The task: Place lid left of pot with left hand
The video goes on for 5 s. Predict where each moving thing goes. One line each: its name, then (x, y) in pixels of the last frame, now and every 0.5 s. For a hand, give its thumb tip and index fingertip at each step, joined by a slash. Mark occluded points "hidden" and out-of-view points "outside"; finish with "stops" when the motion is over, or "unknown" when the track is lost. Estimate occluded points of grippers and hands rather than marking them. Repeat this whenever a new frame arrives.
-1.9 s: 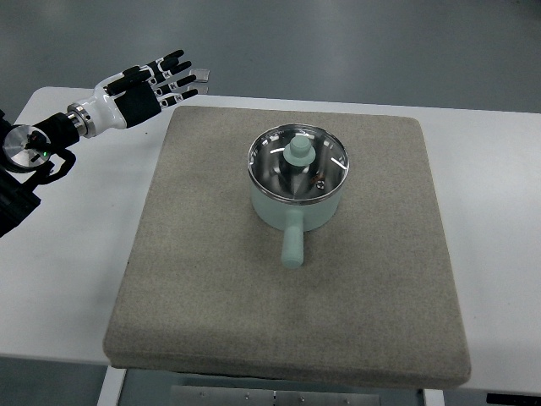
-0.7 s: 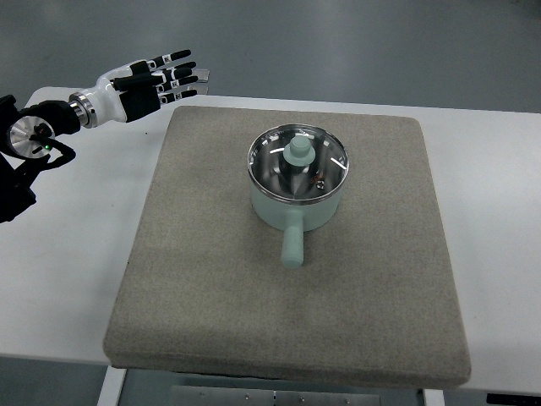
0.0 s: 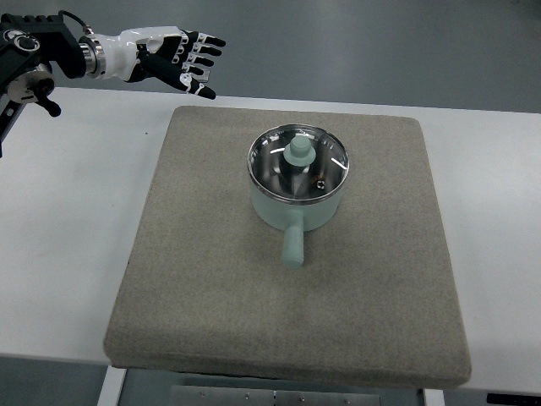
black and white five-fingered robot hand: (215, 96)/(225, 43) (232, 116)/(267, 59) (263, 137)/(310, 87) (287, 155)/(342, 114) (287, 162)/(334, 132) (290, 160)/(330, 136) (293, 158)/(325, 140) (293, 157)/(320, 142) (295, 157)/(318, 145) (296, 157)/(316, 145) (294, 155)/(313, 143)

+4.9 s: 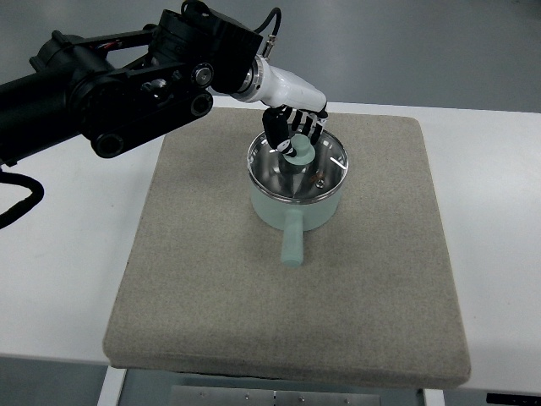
glass lid with mint green knob: (298, 162) (299, 161) (300, 158) (303, 150) (267, 119) (220, 128) (194, 146) (200, 153) (203, 156) stops
black and white five-fingered robot hand: (294, 156)/(313, 143) (296, 153)/(314, 142) (297, 150)/(315, 139) (300, 140)/(318, 130) (263, 110)/(280, 99) (216, 120)/(232, 108) (191, 139)/(204, 126) (192, 148)/(212, 124) (194, 137)/(216, 93) (210, 99)/(201, 55) (194, 59)/(176, 37)

